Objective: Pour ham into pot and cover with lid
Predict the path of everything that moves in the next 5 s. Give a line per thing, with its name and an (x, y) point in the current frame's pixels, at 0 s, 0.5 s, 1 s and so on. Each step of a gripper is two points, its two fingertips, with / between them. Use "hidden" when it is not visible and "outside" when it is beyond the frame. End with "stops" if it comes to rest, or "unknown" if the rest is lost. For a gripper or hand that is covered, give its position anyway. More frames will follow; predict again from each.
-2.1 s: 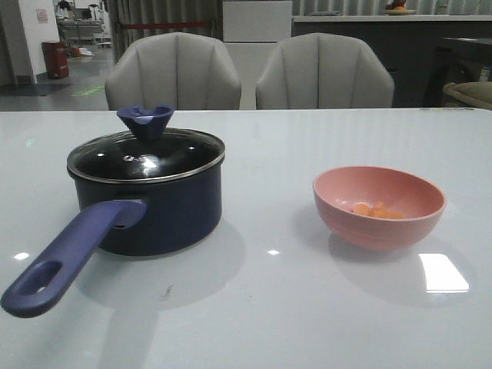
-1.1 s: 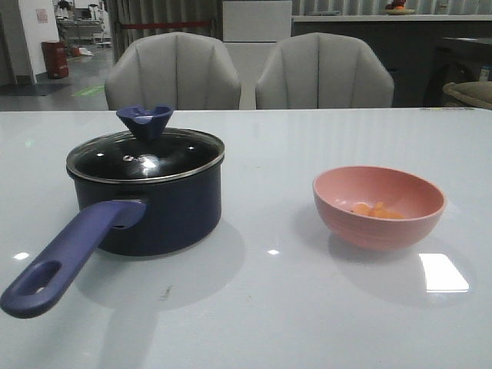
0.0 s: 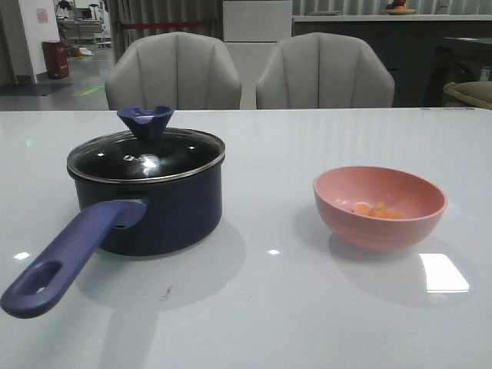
glass lid with blue knob: (146, 151) (146, 151) (146, 151) (146, 151) (146, 151) (146, 151) (146, 151) (146, 148) (138, 123) (104, 111) (51, 154)
left gripper: outside outside outside outside (84, 85)/(159, 89) (107, 113)/(182, 115) (114, 128)/(183, 130) (117, 132)/(183, 133) (109, 104)/(175, 108) (96, 74)/(162, 81) outside

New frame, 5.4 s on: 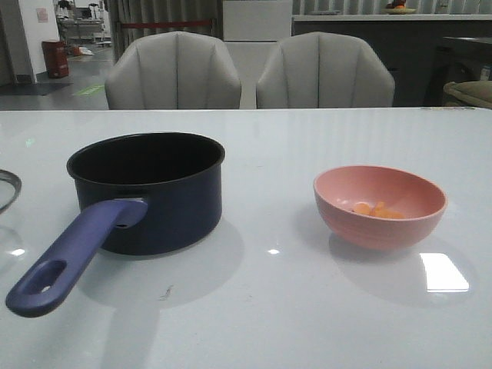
glass lid with blue knob: (6, 191) (8, 207) (9, 224) stops

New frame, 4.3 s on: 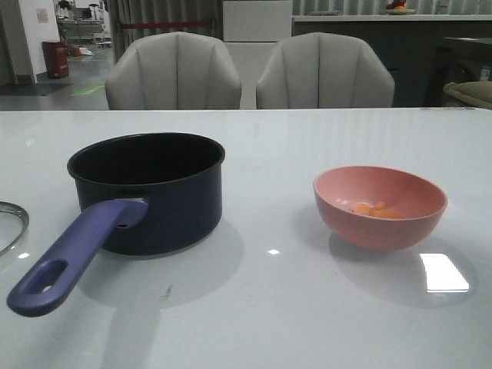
pink bowl: (379, 206) (379, 206) (377, 201) (307, 107) (196, 72) (165, 75) (158, 80) (151, 86) (155, 81) (188, 73) (326, 83)
orange ham slices: (377, 212) (377, 212) (375, 207) (303, 113) (196, 87) (171, 110) (170, 141) (169, 172) hidden hidden hidden
right gripper: outside (404, 201)/(457, 207) (411, 202)/(436, 206) (341, 107)/(359, 111) (235, 68)/(251, 71) (200, 80)/(215, 84) (186, 101)/(201, 106) (172, 121)/(186, 127) (167, 96)/(182, 102) (198, 63)/(215, 69) (357, 76)/(375, 82)

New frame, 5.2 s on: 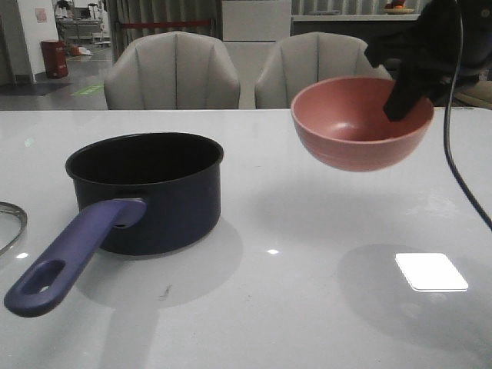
pink bowl: (362, 123) (377, 197) (374, 208) stops
right gripper: (391, 117)/(411, 121) (407, 187)/(425, 191) (404, 141)/(447, 139) outside outside outside outside outside outside outside outside

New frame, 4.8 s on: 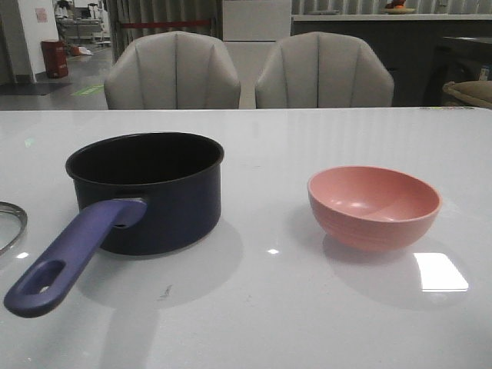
glass lid with blue knob: (9, 228) (9, 228) (9, 228) (39, 193) (77, 148) (115, 104) (126, 118) (137, 132) (142, 143) (138, 151) (137, 154)
left gripper: outside outside outside outside outside (84, 85)/(142, 91) (96, 99)/(154, 106) (107, 112)/(165, 120) (113, 123)/(171, 132) (109, 130)/(169, 140) outside

